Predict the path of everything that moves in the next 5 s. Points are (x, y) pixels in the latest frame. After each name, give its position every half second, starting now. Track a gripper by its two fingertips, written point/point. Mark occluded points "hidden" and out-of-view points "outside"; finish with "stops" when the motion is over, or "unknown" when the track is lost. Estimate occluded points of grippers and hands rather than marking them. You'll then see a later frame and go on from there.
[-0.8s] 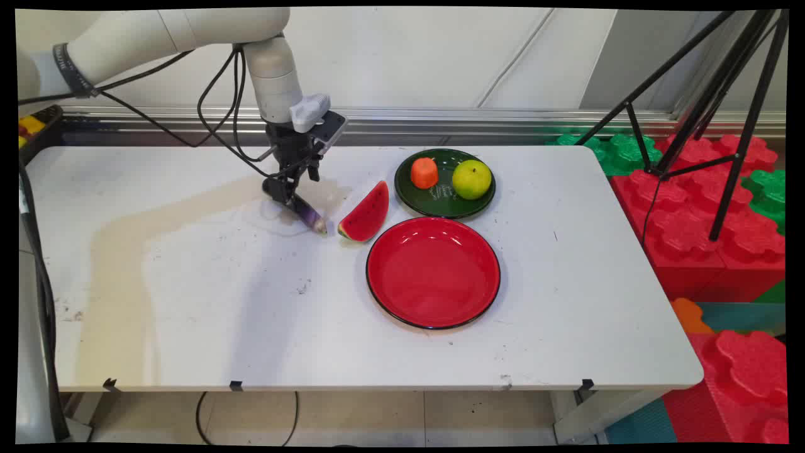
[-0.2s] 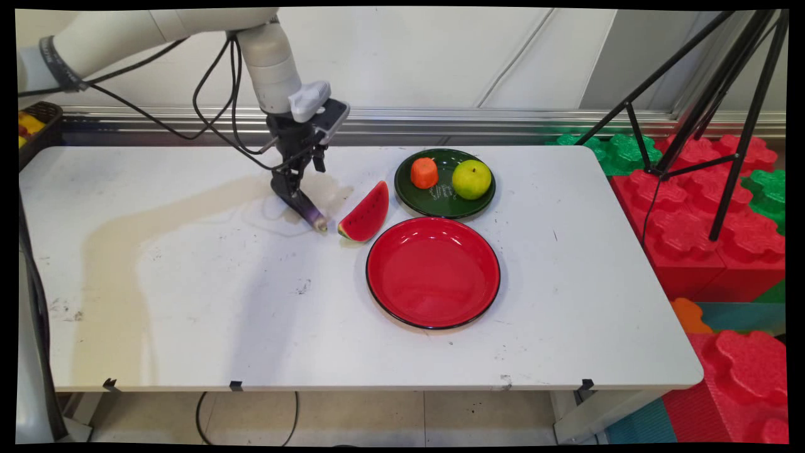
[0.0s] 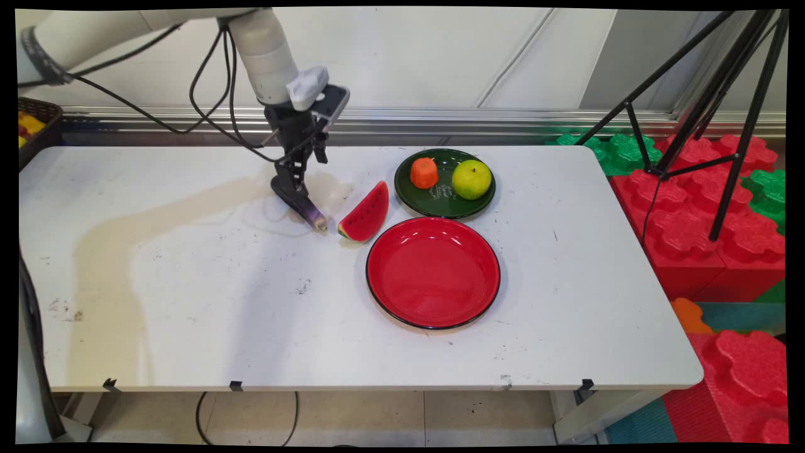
robot gripper: (298, 187)/(323, 161) (306, 187)/(321, 153) (309, 190)/(316, 150) (304, 196)/(308, 155) (308, 195)/(309, 154) (323, 182)/(319, 142) (352, 162)/(343, 126) (380, 165)/(369, 131) (409, 171)/(397, 140) (426, 176)/(414, 149) (433, 179)/(421, 159)

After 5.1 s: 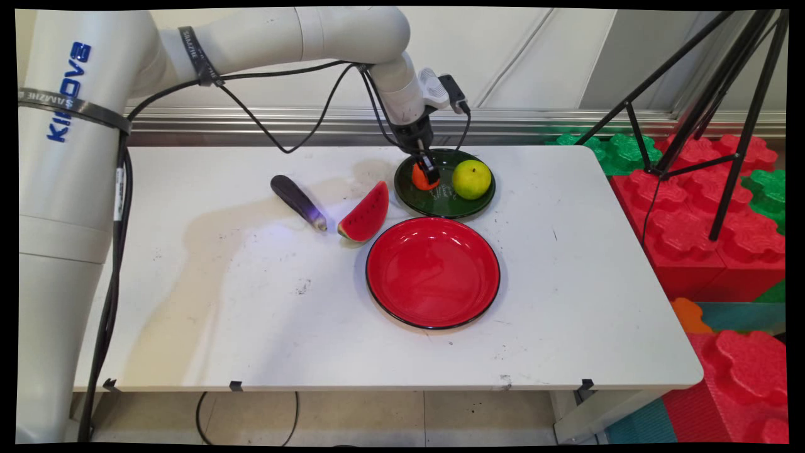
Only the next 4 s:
orange carrot piece: (425, 175) (424, 168) (413, 152) (390, 145) (351, 170) (326, 202) (311, 234) (308, 255) (309, 265)
robot gripper: (434, 180)/(423, 162) (432, 173)/(421, 158) (421, 157)/(412, 142) (397, 153)/(390, 135) (355, 180)/(352, 160) (328, 212)/(328, 192) (313, 245)/(314, 224) (310, 265)/(312, 245) (311, 275)/(312, 254)

